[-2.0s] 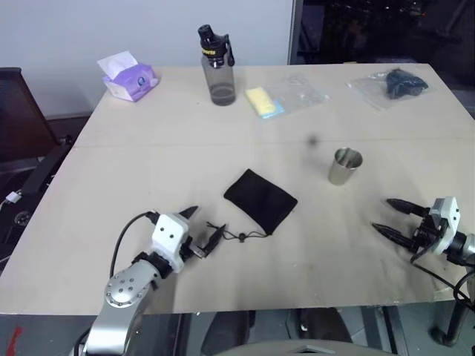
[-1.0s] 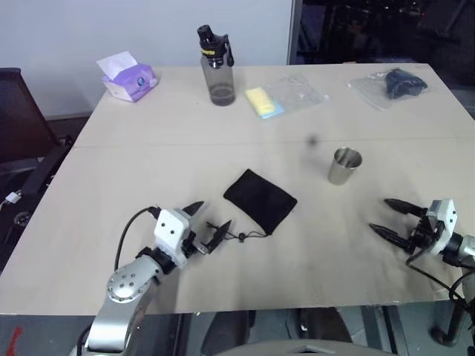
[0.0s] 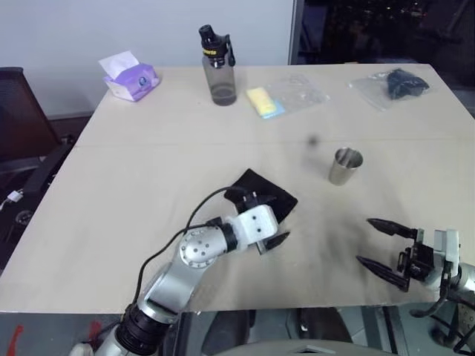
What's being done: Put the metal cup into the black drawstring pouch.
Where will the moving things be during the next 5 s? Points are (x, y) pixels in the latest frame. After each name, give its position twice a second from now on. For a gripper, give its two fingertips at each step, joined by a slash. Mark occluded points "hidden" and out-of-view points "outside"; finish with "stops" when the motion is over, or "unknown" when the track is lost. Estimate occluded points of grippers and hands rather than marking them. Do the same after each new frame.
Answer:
black drawstring pouch: (260, 201) (260, 189) (264, 177) (280, 160) (280, 158) (279, 160) (279, 160) (280, 162) (286, 173) (288, 175) (291, 173)
metal cup: (345, 166) (347, 167) (349, 167) (349, 167) (352, 168) (345, 168) (295, 153) (289, 155) hidden (292, 173) hidden
left gripper: (276, 197)/(290, 232) (264, 200)/(272, 217) (259, 191)/(263, 196) (269, 152)/(273, 155) (270, 151)/(274, 154) (270, 152)/(274, 155) (274, 154)/(278, 156) (287, 159)/(291, 162) (296, 156)/(299, 159) (293, 156)/(297, 159) (289, 153)/(296, 156)
right gripper: (367, 220)/(355, 257) (368, 215)/(358, 253) (370, 196)/(357, 232) (369, 137)/(348, 174) (354, 156)/(340, 187) (345, 166)/(337, 179) (293, 159)/(286, 170) (285, 164)/(280, 174) (289, 172)/(282, 186) (314, 158)/(302, 184) (311, 193)/(304, 212)

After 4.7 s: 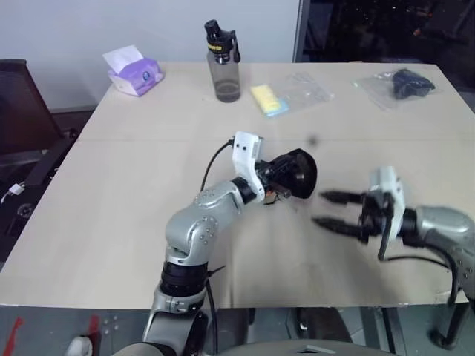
black drawstring pouch: (289, 174) (292, 172) (294, 171) (301, 173) (302, 164) (303, 156) (291, 157) (290, 154) stops
metal cup: (292, 171) hidden hidden hidden hidden hidden hidden hidden (293, 152) stops
left gripper: (291, 156)/(295, 159) (288, 151)/(297, 154) (284, 145)/(300, 150) (275, 137)/(295, 144) (275, 119)/(295, 132) (275, 101)/(294, 120) (281, 87)/(299, 111) (285, 81)/(304, 105) (290, 76)/(307, 98) (298, 75)/(304, 85) (287, 68)/(292, 75)
right gripper: (318, 194)/(310, 219) (306, 191)/(300, 208) (294, 189)/(290, 197) (308, 171)/(305, 174) (304, 133)/(302, 136) (301, 94)/(298, 98) (297, 65)/(294, 69) (295, 62)/(292, 66) (294, 59)/(291, 63) (295, 57)/(293, 61) (284, 66)/(282, 70)

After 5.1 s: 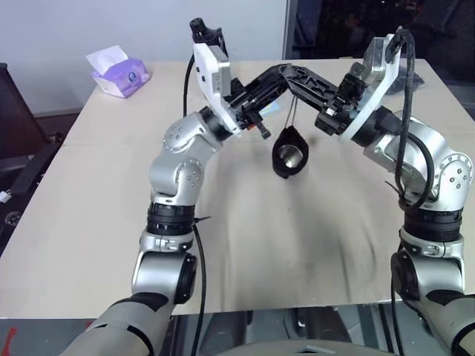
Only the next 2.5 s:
black drawstring pouch: (290, 153) (291, 156) (286, 156) (290, 148) (293, 142) (292, 159)
left gripper: (286, 67)/(292, 74) (288, 75)/(298, 93) (288, 78)/(295, 90) (298, 97)/(303, 106) (303, 111)/(310, 121) (230, 85)/(255, 100)
right gripper: (283, 66)/(281, 70) (284, 63)/(281, 67) (281, 65)/(279, 68) outside outside (303, 135)/(299, 141)

